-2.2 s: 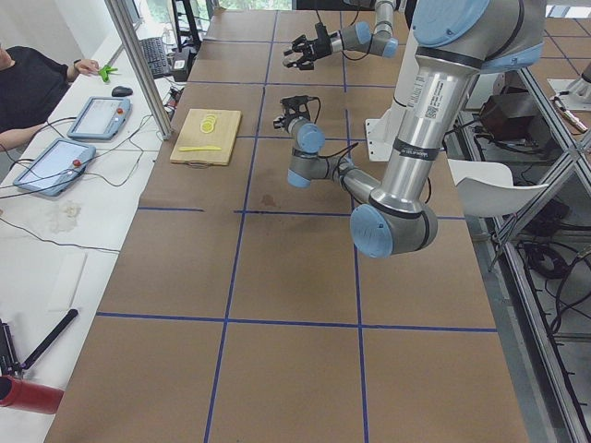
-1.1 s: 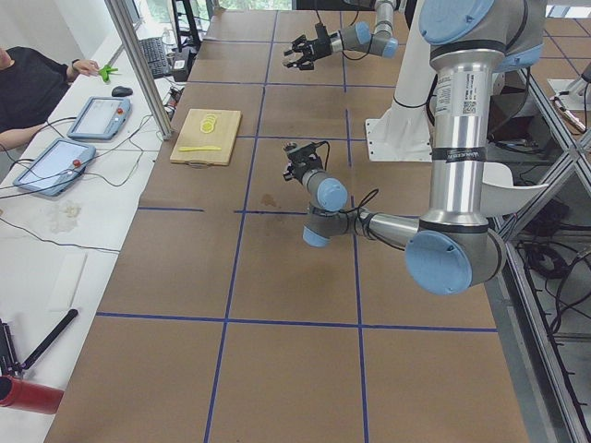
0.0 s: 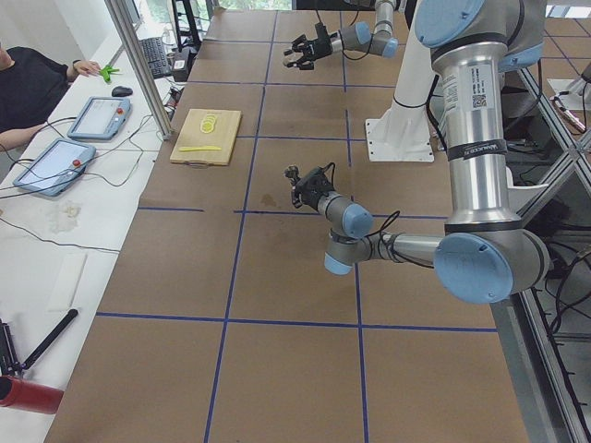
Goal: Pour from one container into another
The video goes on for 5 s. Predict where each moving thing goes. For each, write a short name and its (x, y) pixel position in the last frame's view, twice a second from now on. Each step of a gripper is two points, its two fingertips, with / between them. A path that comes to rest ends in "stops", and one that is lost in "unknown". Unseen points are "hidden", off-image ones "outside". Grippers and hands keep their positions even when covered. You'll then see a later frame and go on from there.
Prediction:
steel jigger: (293, 182) (300, 189) (305, 197) (306, 204) stops
robot's left gripper: (293, 184)/(297, 180) (301, 186)/(305, 182) (305, 197)/(308, 192) (302, 208)/(304, 203) stops

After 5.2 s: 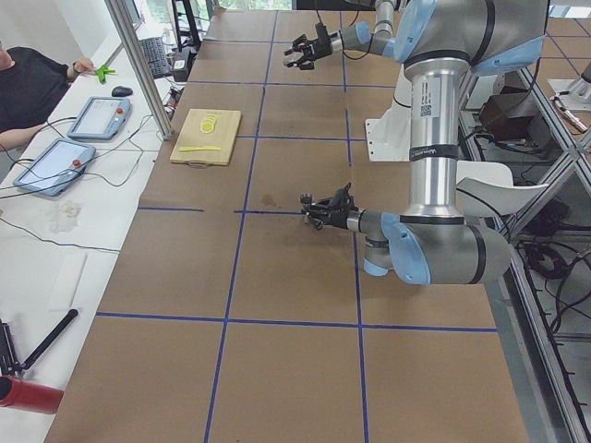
robot's left gripper: (302, 211)/(305, 207) (302, 211)/(304, 207) (302, 211)/(304, 207) (302, 211)/(304, 207) (302, 211)/(304, 207) (302, 212)/(304, 208) (302, 213)/(304, 209) (301, 214)/(305, 209) (300, 216)/(306, 207) (298, 217)/(309, 200) (294, 211)/(306, 192)

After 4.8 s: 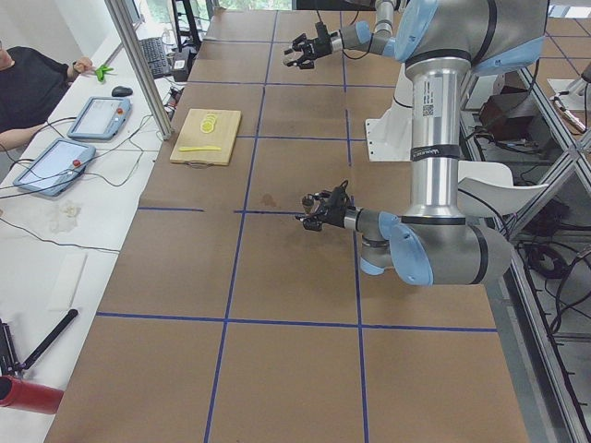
robot's left gripper: (296, 216)/(307, 197) (294, 205)/(306, 185) (285, 200)/(299, 182) (257, 206)/(276, 190) (234, 209)/(251, 190) (221, 241)/(239, 222) (212, 304)/(232, 282) (244, 337)/(256, 308) (262, 324)/(269, 293) stops

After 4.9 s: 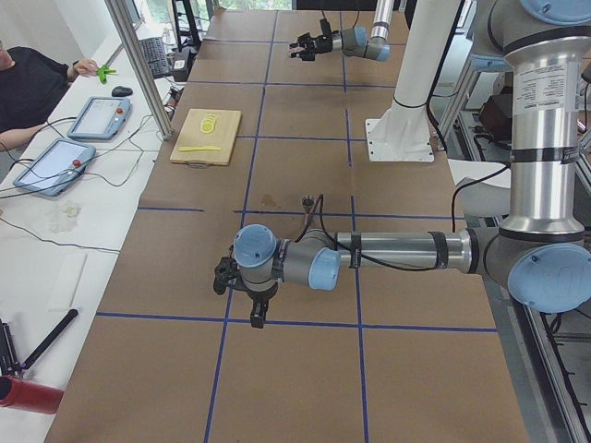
small clear glass: (295, 52) (296, 60) (298, 67) (299, 70) (301, 73) stops
robot's right gripper: (290, 56)/(288, 48) (292, 64)/(291, 57) (294, 73)/(292, 66) (294, 77)/(293, 71) (296, 79)/(295, 73) (297, 80)/(297, 75) (299, 82)/(298, 76) (299, 82)/(298, 76) (301, 84)/(300, 74) (299, 78)/(298, 68) (297, 69)/(296, 59)

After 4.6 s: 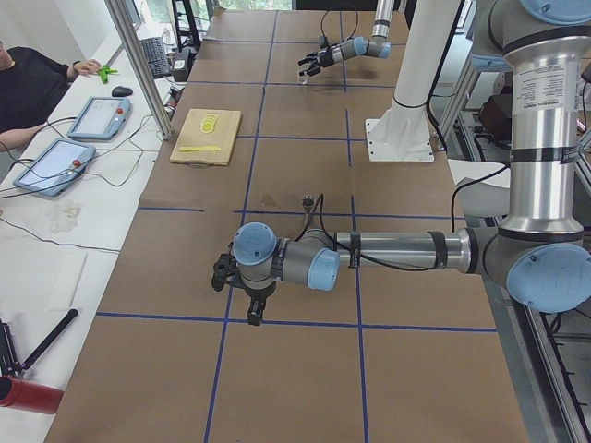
robot's left gripper: (258, 319)/(267, 288) (258, 318)/(266, 287) (257, 318)/(265, 287) (258, 318)/(267, 287) (257, 314)/(265, 283) (260, 318)/(268, 287) (269, 325)/(275, 293) (276, 329)/(281, 296) (279, 329)/(283, 296) (274, 328)/(281, 295) (260, 316)/(269, 283)
robot's right gripper: (298, 75)/(297, 65) (295, 68)/(294, 58) (279, 54)/(278, 45) (275, 27)/(273, 16) (286, 8)/(284, 0) (303, 8)/(301, 0) (307, 8)/(305, 0) (299, 8)/(297, 0) stops

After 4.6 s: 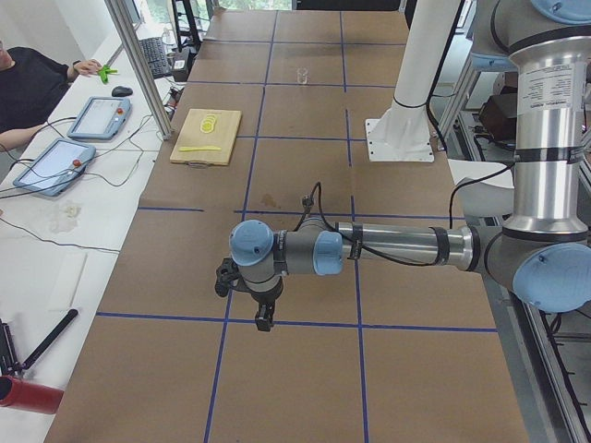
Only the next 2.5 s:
robot's left gripper: (269, 324)/(276, 291) (259, 315)/(268, 282) stops

